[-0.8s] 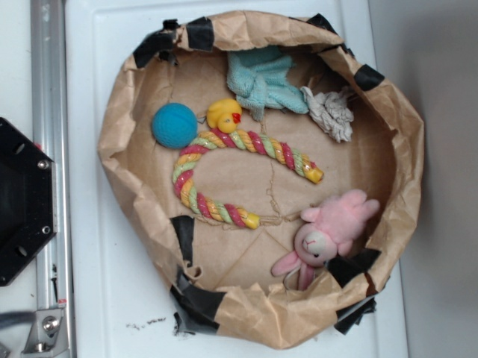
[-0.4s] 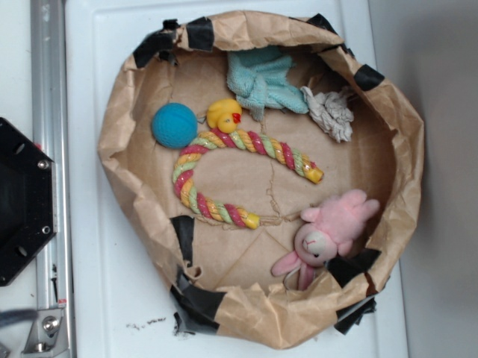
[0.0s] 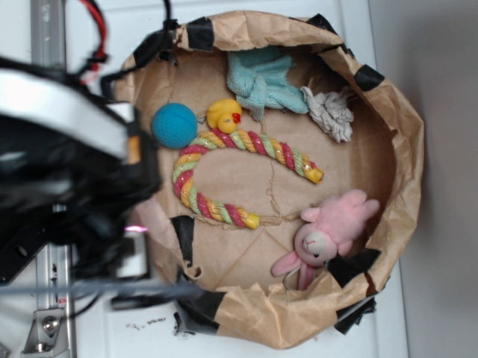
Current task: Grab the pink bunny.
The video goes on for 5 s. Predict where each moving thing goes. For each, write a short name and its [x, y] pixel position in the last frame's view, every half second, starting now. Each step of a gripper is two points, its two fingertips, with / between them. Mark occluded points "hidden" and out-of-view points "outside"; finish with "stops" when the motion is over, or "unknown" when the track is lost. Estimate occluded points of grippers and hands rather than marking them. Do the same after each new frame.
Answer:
pink plush bunny: [331, 232] hidden hidden hidden hidden [345, 233] [345, 233] [347, 234] [349, 236] [331, 236] [259, 239]
black robot gripper: [125, 116]/[136, 250] [205, 144]/[219, 259] [285, 172]/[303, 268] [328, 194]/[340, 268] [308, 169]/[310, 241] [235, 92]/[240, 192] [224, 103]/[259, 204] [307, 155]/[320, 242] [358, 200]/[355, 255] [343, 211]/[336, 250] [279, 201]/[268, 255]

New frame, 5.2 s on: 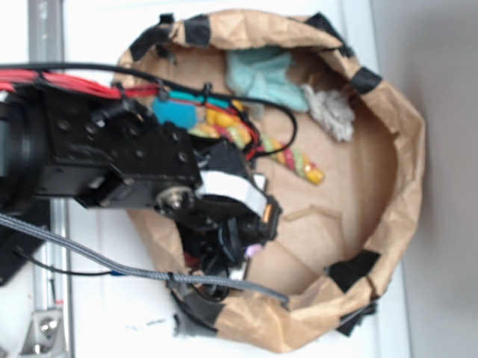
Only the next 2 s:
pink plush bunny: [226, 240] [236, 245] stops
black robot gripper: [250, 198]/[238, 257] [253, 151]/[264, 232] [243, 153]/[258, 242] [260, 181]/[258, 262] [269, 195]/[258, 264]

